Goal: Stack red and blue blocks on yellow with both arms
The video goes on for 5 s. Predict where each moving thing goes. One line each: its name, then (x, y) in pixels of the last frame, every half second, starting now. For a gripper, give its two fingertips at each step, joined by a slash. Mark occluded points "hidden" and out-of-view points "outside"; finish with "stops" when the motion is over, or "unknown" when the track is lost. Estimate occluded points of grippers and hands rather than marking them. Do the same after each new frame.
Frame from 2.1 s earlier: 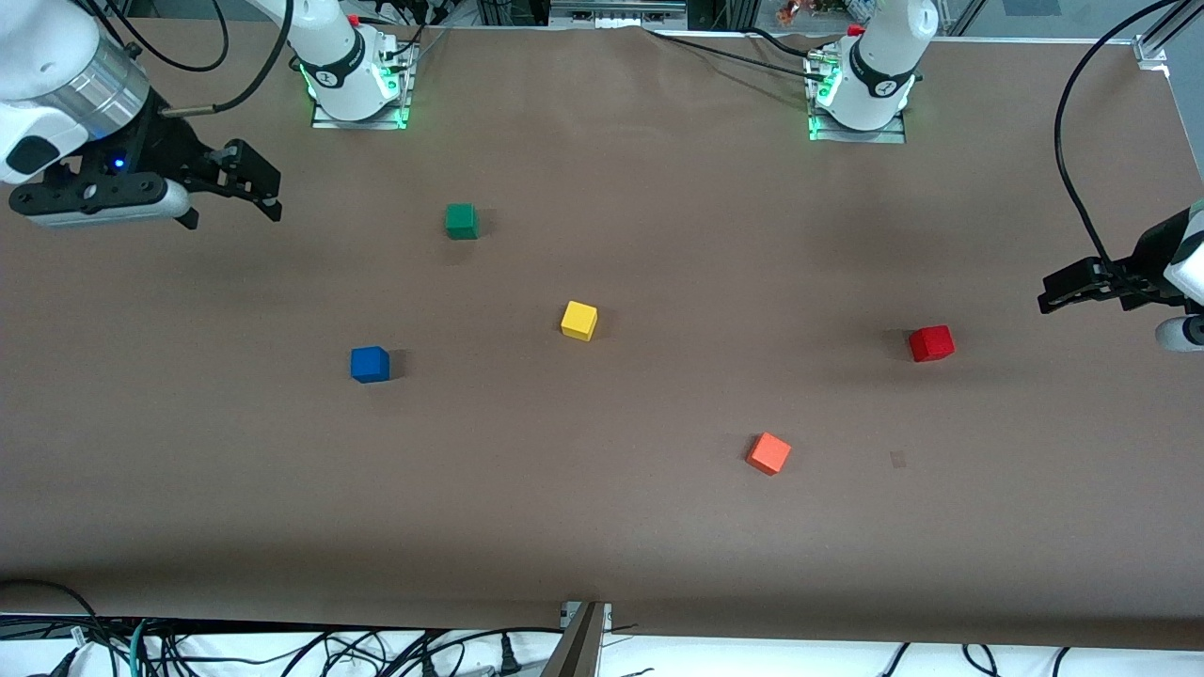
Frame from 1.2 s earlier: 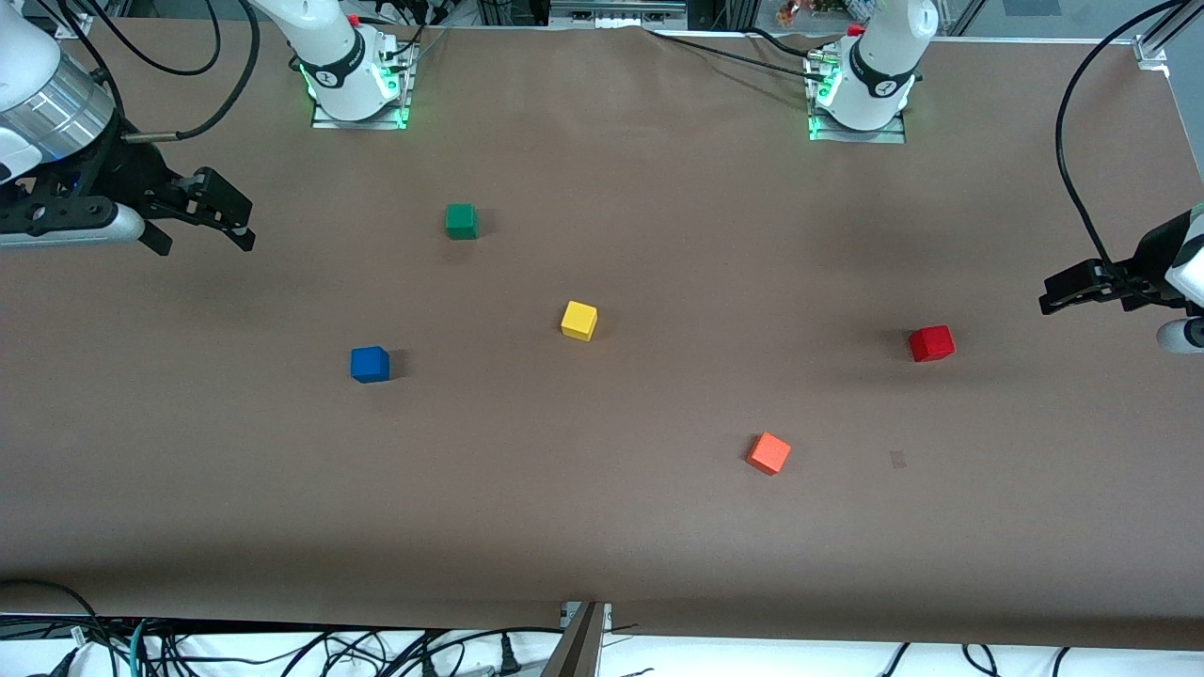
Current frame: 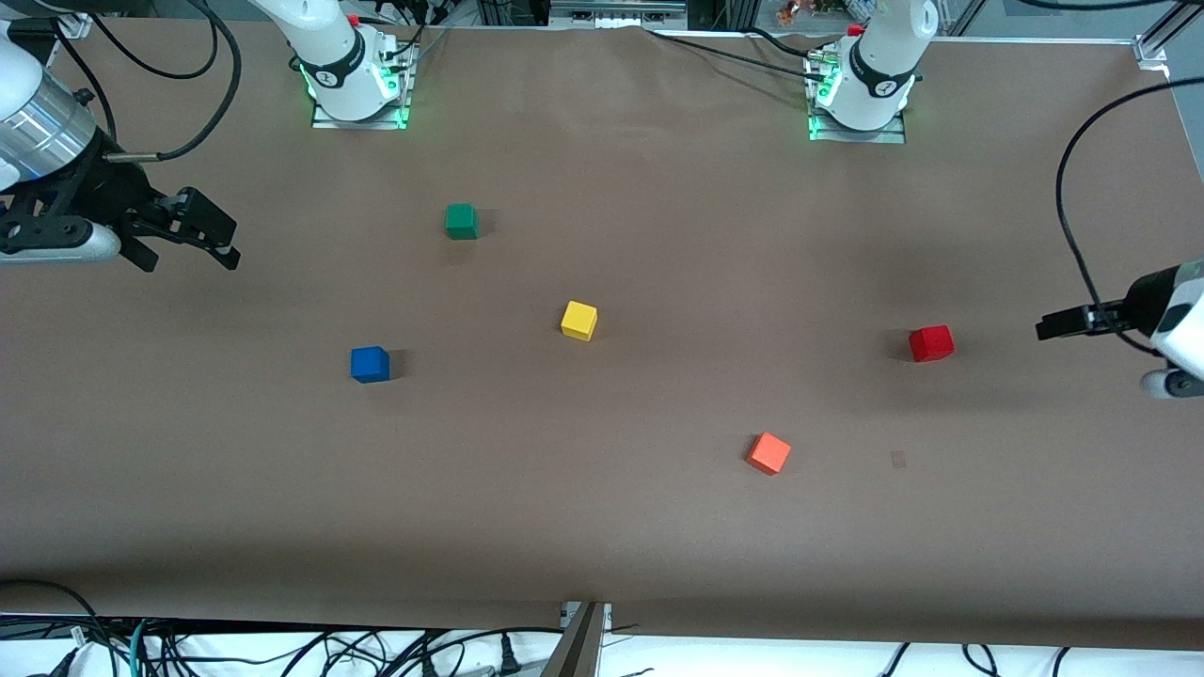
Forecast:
red block: (931, 344) (931, 344) (931, 344) (931, 344) (931, 344) (931, 344) (931, 344) (931, 344) (931, 344) (925, 348) (867, 353)
robot's left gripper: (1039, 332)/(1105, 325) (1007, 361)/(1067, 353) (974, 370)/(1029, 364) (953, 367)/(1003, 360) (920, 360)/(967, 351) (903, 351)/(951, 344) (908, 346)/(955, 338) (907, 344)/(954, 336) (913, 342)/(945, 336) (916, 343)/(943, 338) (871, 356)/(901, 353)
robot's right gripper: (158, 266)/(233, 264) (159, 269)/(233, 267) (154, 270)/(230, 268) (156, 270)/(231, 269) (171, 280)/(245, 278) (172, 282)/(245, 281) (184, 262)/(254, 262) (207, 260)/(277, 258) (211, 256)/(281, 253) (230, 252)/(301, 246) (228, 243)/(301, 235)

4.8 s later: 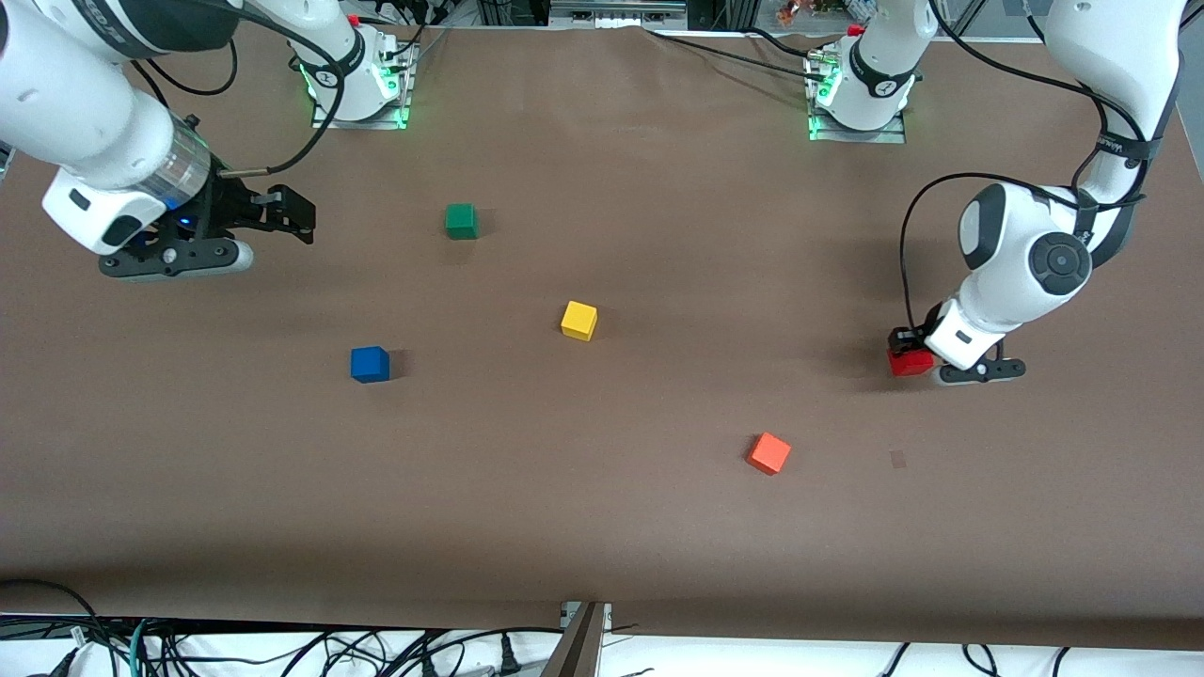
red block: (910, 357) (786, 345) (637, 315) (591, 307) (582, 311) stops
robot's left gripper: (896, 353)/(924, 350) (769, 337)/(801, 334) (616, 299)/(648, 303) (576, 293)/(607, 299) (568, 303)/(597, 309) stops
robot's right gripper: (236, 245)/(307, 238) (221, 262)/(294, 255) (176, 237)/(251, 234) (163, 256)/(235, 259) (163, 262)/(235, 264) (136, 259)/(212, 254) (143, 266)/(218, 252) (208, 296)/(270, 280) (254, 331)/(311, 316) (294, 370)/(347, 357) (326, 381)/(375, 370)

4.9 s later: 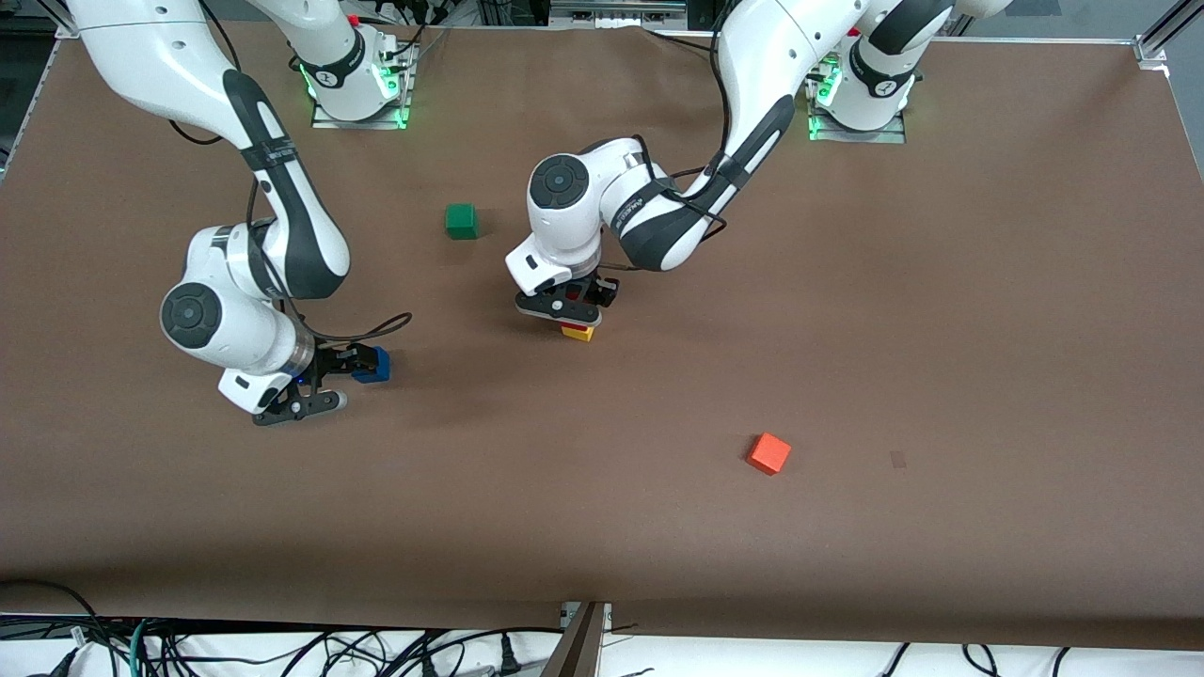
blue block: (371, 365) (371, 365) (371, 365) (356, 361) (355, 356) (399, 343) (496, 317) (548, 302) (589, 292) (585, 298) (580, 303)
robot's left gripper: (560, 302)/(589, 308) (561, 302)/(589, 308) (561, 302)/(590, 308) (554, 304)/(604, 313) (604, 358)/(662, 360) (757, 428)/(822, 413) (916, 391)/(986, 367) (1058, 314)/(1140, 305) (1015, 262)/(1092, 259) stops
robot's right gripper: (321, 381)/(371, 369) (343, 385)/(390, 374) (353, 380)/(388, 372) (348, 380)/(376, 374) (328, 374)/(358, 368) (380, 360)/(412, 360) (469, 327)/(500, 331) (519, 309)/(549, 316) (559, 297)/(588, 304) (554, 304)/(583, 311) (555, 311)/(584, 319)

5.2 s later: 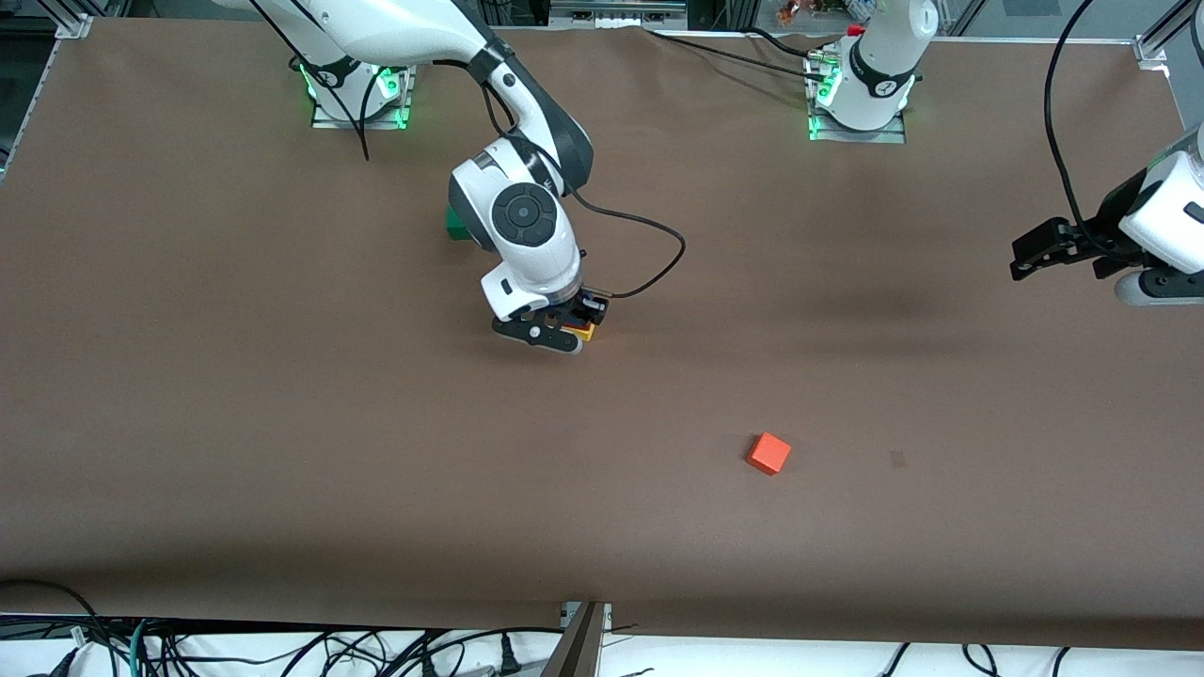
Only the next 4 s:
robot's right gripper: (555, 313)/(584, 321) (548, 311)/(590, 322) (505, 319)/(558, 336) (368, 301)/(428, 318) (229, 264)/(295, 279) (197, 260)/(262, 275) (196, 260)/(260, 275) (187, 258)/(252, 271) (153, 257)/(220, 267)

